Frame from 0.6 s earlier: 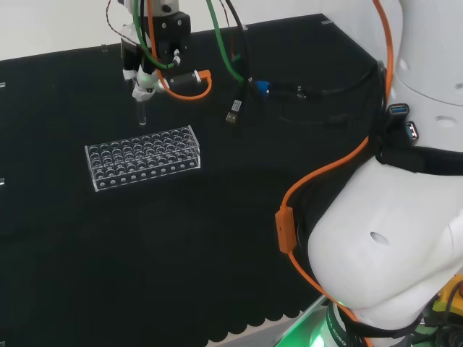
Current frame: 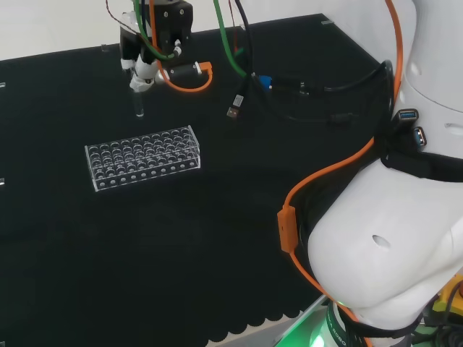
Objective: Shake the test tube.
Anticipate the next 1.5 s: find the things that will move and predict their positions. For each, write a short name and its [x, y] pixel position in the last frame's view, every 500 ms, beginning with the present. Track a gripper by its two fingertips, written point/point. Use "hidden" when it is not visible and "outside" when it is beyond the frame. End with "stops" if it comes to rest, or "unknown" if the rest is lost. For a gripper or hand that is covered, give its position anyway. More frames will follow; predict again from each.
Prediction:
clear test tube: [137, 95] [107, 98] [125, 91] [142, 84]
robot gripper: [138, 88]/[132, 77] [109, 90]/[101, 79] [126, 83]/[119, 72] [143, 77]/[137, 66]

